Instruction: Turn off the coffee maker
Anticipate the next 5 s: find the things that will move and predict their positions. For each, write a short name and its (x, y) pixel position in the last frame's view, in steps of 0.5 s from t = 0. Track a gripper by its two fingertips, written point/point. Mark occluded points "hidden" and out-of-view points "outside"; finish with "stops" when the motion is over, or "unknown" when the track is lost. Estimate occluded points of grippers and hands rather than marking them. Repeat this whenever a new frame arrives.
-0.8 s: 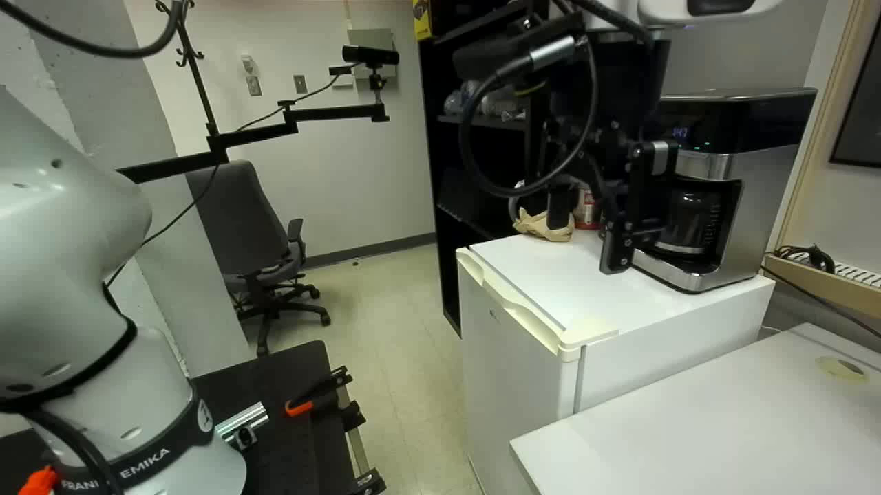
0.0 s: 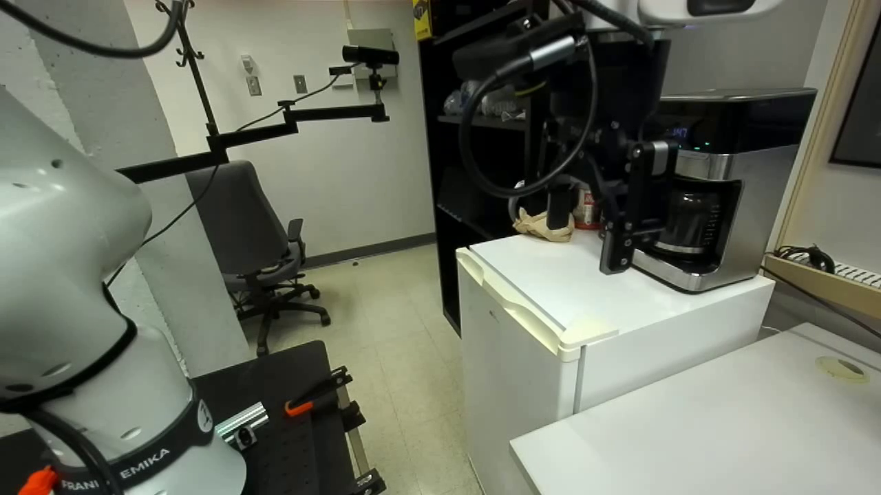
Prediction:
gripper: (613, 277)/(561, 236) (617, 270)/(564, 234) (621, 260)/(569, 239) (636, 238)/(584, 235) (642, 206)/(596, 218) (635, 184)/(618, 194) (629, 177)/(629, 177) (634, 165)/(634, 165) (638, 162)/(638, 163) stops

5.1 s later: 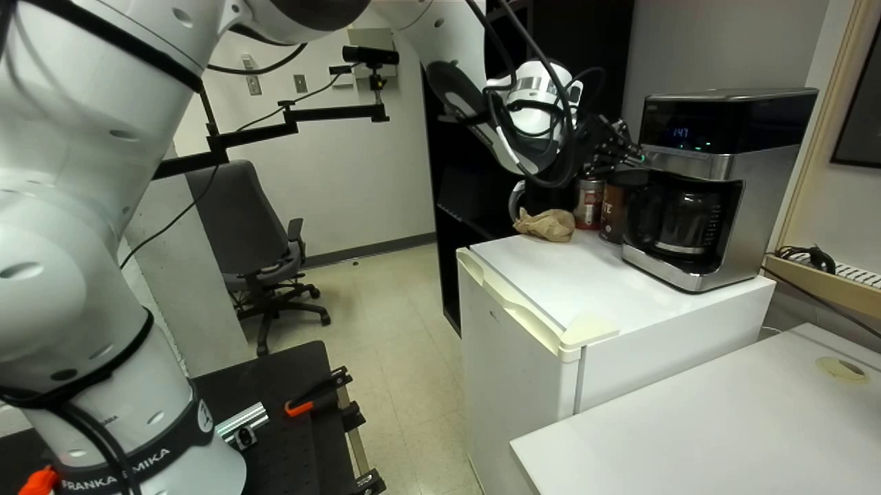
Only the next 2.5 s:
gripper: (642, 161)/(641, 161) (644, 159)/(644, 160) (642, 161)/(641, 162) (633, 170)/(633, 171) (623, 171)/(623, 172) (617, 172)/(616, 173)

